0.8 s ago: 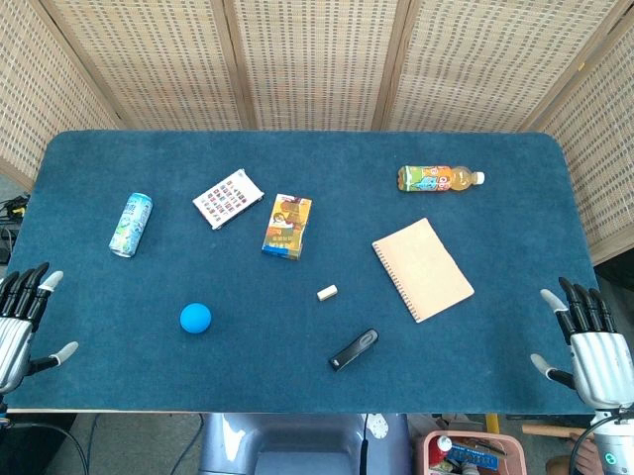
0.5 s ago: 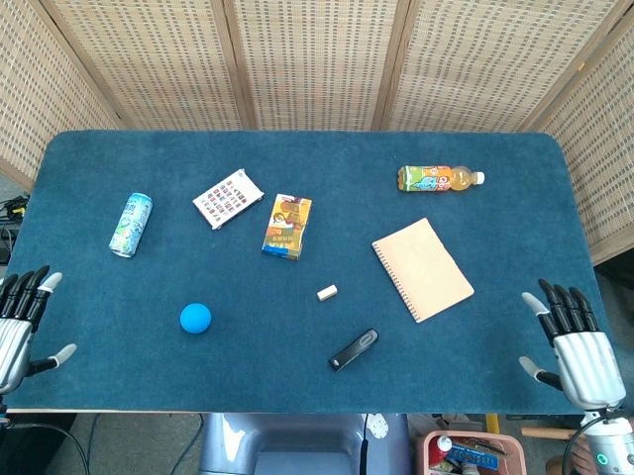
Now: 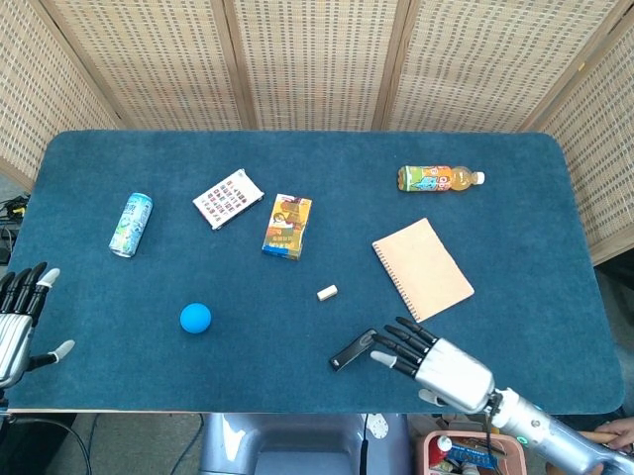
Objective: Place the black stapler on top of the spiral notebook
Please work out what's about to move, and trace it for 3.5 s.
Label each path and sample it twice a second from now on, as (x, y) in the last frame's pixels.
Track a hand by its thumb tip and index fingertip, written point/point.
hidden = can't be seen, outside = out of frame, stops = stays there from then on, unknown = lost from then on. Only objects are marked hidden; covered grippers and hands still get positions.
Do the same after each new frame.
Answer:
black stapler: (354, 349) (354, 349) (354, 349) (354, 347) (388, 301) (417, 264) (429, 265) (429, 265)
left robot hand: (72, 342)/(57, 270) (74, 343)/(61, 270) (76, 342)/(64, 269) stops
right robot hand: (420, 393)/(372, 354) (355, 376)/(323, 362) (346, 368)/(320, 353) (340, 365)/(327, 350) (378, 313)/(365, 296) (410, 273)/(397, 252) (420, 273)/(409, 249) (418, 270)/(400, 236)

